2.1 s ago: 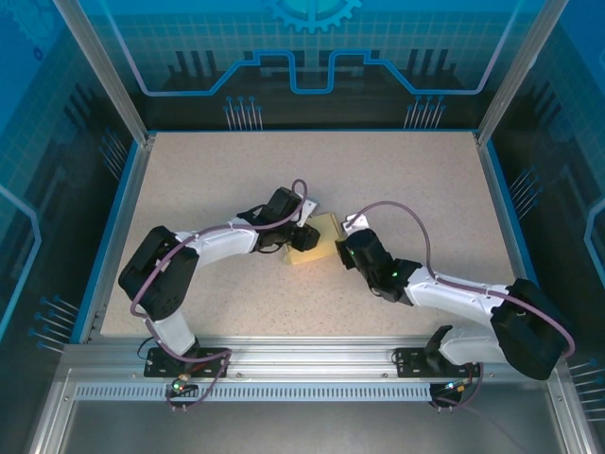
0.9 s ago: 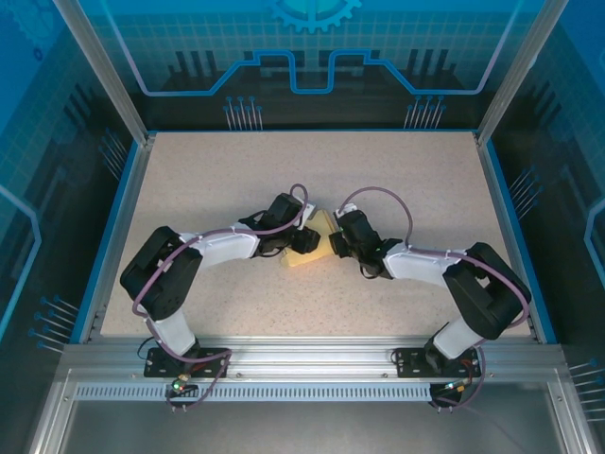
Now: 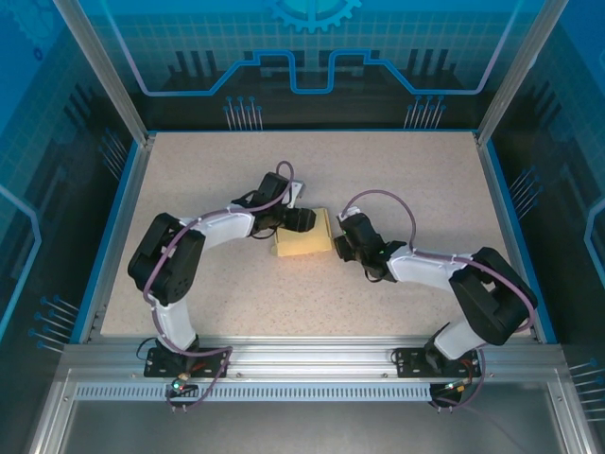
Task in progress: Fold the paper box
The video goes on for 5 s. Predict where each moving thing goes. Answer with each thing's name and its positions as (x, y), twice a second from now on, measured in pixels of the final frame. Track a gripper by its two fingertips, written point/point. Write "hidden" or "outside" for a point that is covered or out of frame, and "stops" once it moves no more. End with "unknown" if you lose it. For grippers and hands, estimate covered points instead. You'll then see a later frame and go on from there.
robot's left gripper: (293, 216)/(311, 220) (294, 214)/(312, 218) (296, 207)/(314, 211) (286, 205)/(304, 208) (283, 215)/(300, 218) (285, 231)/(301, 233) stops
robot's right gripper: (342, 239)/(356, 234) (345, 241)/(360, 235) (342, 250)/(356, 243) (332, 261)/(345, 255) (332, 245)/(344, 240) (346, 236)/(359, 233) (353, 239)/(367, 237) (350, 241)/(364, 239) (350, 241)/(364, 239) (347, 244)/(361, 242) (335, 241)/(350, 238)

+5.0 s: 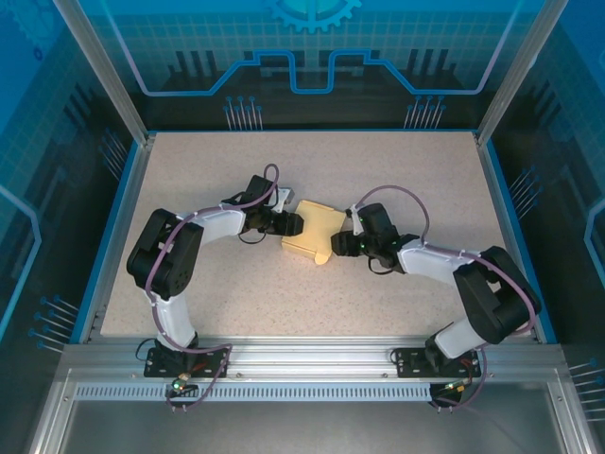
robot's right gripper: (335, 241)/(350, 238) (325, 234)/(338, 235) (327, 230)/(332, 231) (327, 224)/(329, 225) (328, 224)/(331, 224) (331, 229)/(338, 230) (325, 231)/(335, 233) (321, 230)/(329, 232) (321, 222)/(329, 223) stops

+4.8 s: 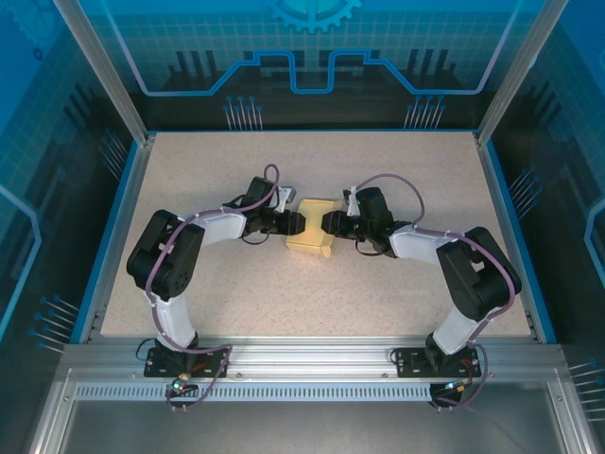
robot's left gripper: (293, 226)/(304, 227) (294, 226)/(304, 227) (293, 226)/(304, 226) (292, 226)/(304, 226) (292, 225)/(305, 226) (292, 232)/(305, 232) (290, 232)/(304, 232) (284, 231)/(298, 231) (258, 234)/(277, 235) (285, 247)/(308, 258) (295, 236)/(319, 247)
robot's right gripper: (322, 222)/(329, 223) (322, 222)/(329, 224) (321, 222)/(328, 223) (320, 222)/(327, 223) (317, 218)/(325, 218) (311, 216)/(319, 216) (307, 216)/(316, 216) (304, 218)/(312, 218) stops

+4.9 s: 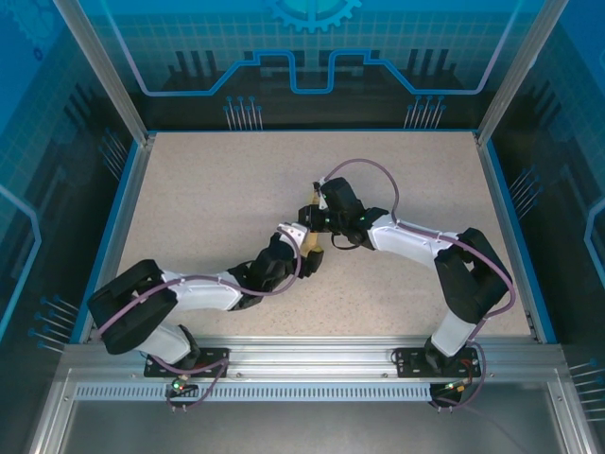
robot's left gripper: (293, 237)/(317, 248) (300, 234)/(317, 242) (299, 233)/(310, 238) (289, 224)/(299, 230) (288, 225)/(294, 233) stops
robot's right gripper: (301, 217)/(309, 217) (302, 216)/(310, 216) (302, 209)/(315, 210) (315, 186)/(328, 182) (324, 193)/(334, 181) (333, 200)/(342, 187) (339, 204)/(345, 194) (334, 201)/(338, 194) (334, 200)/(335, 197) (333, 198)/(333, 198) (333, 207)/(333, 207)

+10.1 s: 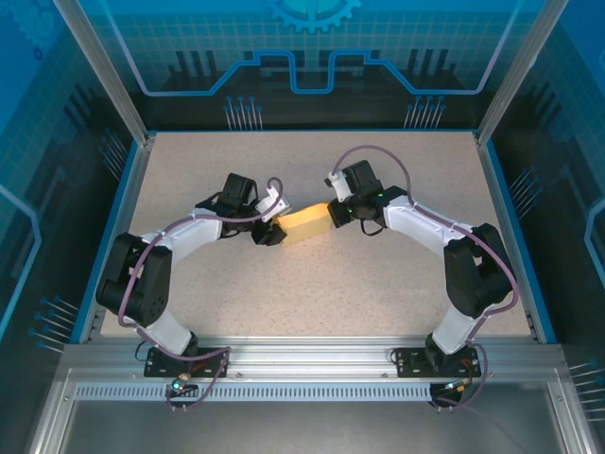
robot's left gripper: (276, 220)/(284, 234) (266, 214)/(280, 226) (270, 224)/(282, 233) (275, 226)/(278, 227) (276, 222)/(279, 222) (279, 220)/(280, 219) (277, 225)/(279, 225) (270, 223)/(283, 224) (261, 212)/(279, 211) (266, 217)/(282, 215) (269, 220)/(284, 219)

